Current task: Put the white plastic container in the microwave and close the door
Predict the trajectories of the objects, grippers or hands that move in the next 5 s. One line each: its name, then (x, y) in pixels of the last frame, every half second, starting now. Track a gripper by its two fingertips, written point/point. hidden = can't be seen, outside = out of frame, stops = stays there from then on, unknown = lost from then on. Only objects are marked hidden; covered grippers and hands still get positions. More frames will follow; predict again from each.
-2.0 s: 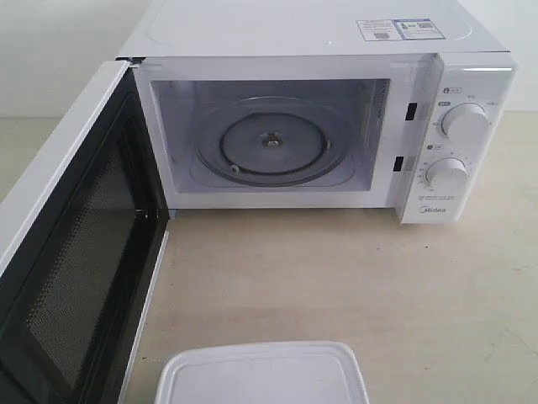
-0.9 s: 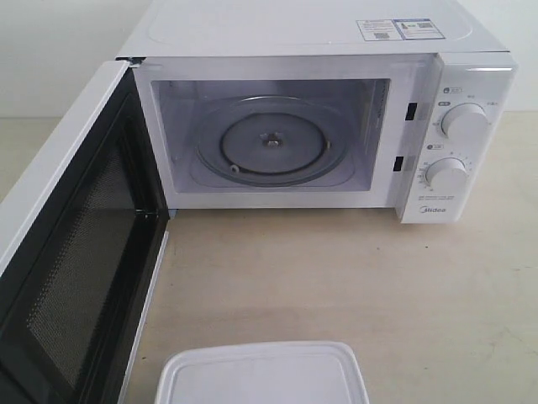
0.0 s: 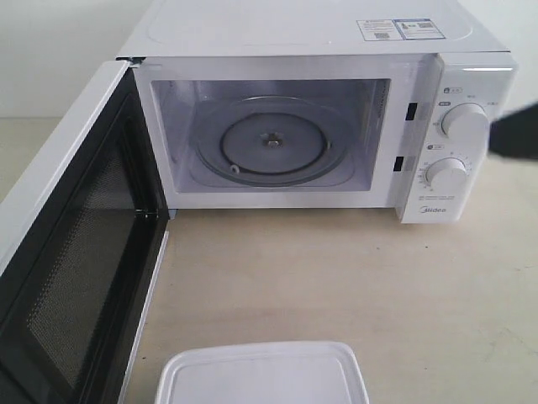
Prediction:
white plastic container: (262, 394) (262, 394) (262, 394) (262, 394) (262, 394) (263, 368) (277, 305) (277, 331) stops
robot's right gripper: (490, 142)/(490, 142) (430, 372)/(430, 372) (395, 382)/(408, 383) (359, 385)/(404, 395) (340, 402)/outside (349, 379)/(353, 380) (345, 266)/(350, 266) (338, 260)/(378, 261) (302, 343)/(339, 379) (330, 356)/(369, 390) (289, 371)/(330, 402)

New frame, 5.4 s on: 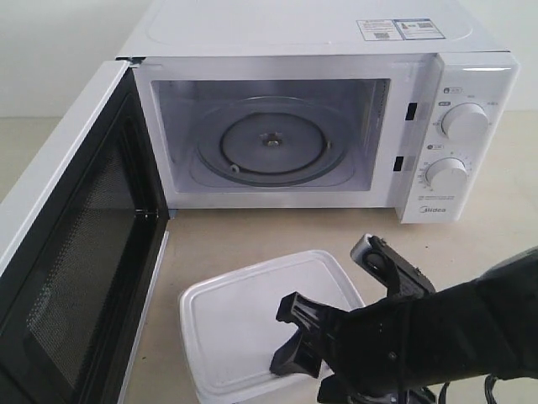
white plastic container: (277, 331) (273, 320) (270, 309) (265, 298) (259, 288) (257, 284) stops
robot's right gripper: (278, 364)/(319, 393) (306, 289)/(343, 318) (318, 235)/(352, 264) (331, 286)/(369, 312) (294, 236)/(328, 259) (289, 230)/(325, 251) (301, 189)/(341, 202) (293, 248)/(336, 268) (299, 291)/(339, 311) (295, 253)/(320, 283) (291, 287)/(316, 315)

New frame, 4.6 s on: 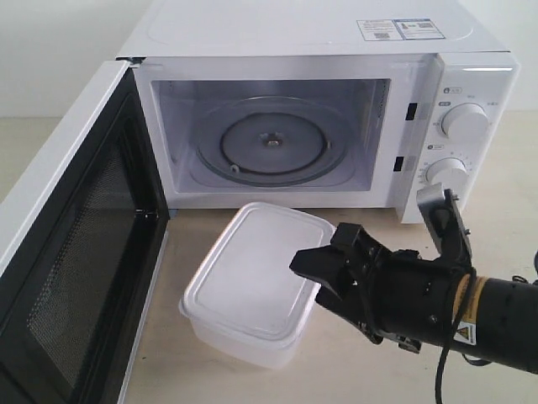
white plastic container: (257, 284) (257, 284) (257, 284) (256, 284) (246, 287) (233, 280) (250, 220) (270, 171) (273, 141) (268, 132) (268, 129)
robot's right gripper: (292, 261)/(315, 291) (297, 285)/(322, 313) (291, 272)/(318, 298) (294, 274)/(314, 292) (287, 281)/(290, 285) (286, 274)/(287, 276) (310, 225)/(312, 227) (308, 190)/(309, 193) (303, 154)/(304, 157) (291, 138)/(292, 141) (286, 136)/(288, 139)

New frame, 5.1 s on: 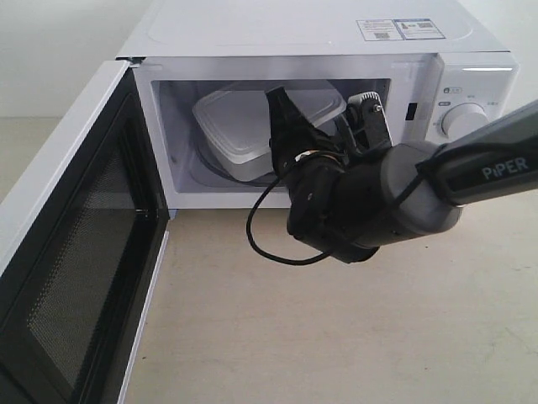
robot's right gripper: (288, 135)/(289, 138) (275, 117)/(290, 152) (275, 182)/(276, 182) (260, 181)/(260, 181) (243, 153)/(243, 153) (229, 266)/(229, 266) outside (471, 386)/(471, 386) outside (404, 320)/(404, 320) (452, 247)/(452, 247)

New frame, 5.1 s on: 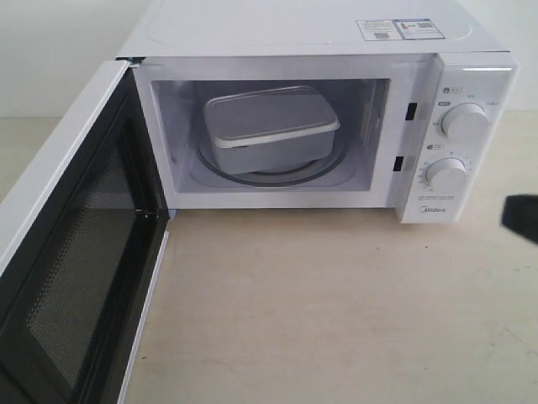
robot's right gripper: (505, 210)/(505, 210) outside outside outside outside stops

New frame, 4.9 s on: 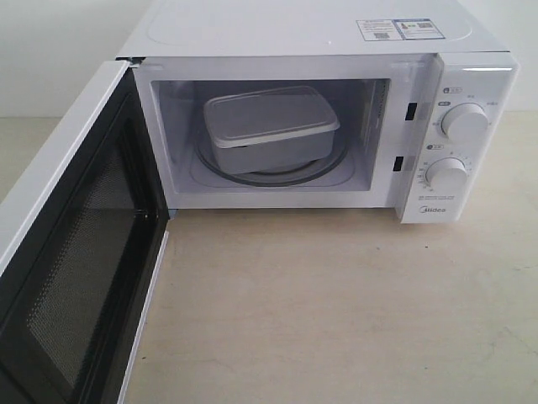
microwave door: (80, 248) (90, 251) (171, 231) (278, 182) (282, 166) (282, 183) stops
robot's left gripper: outside (11, 226)/(13, 227) (139, 183)/(140, 185) (164, 148)/(166, 150) (170, 147)/(172, 148) stops
robot's right gripper: outside outside outside outside outside outside outside (490, 217)/(490, 217) (498, 111)/(498, 111) (534, 37)/(534, 37) outside

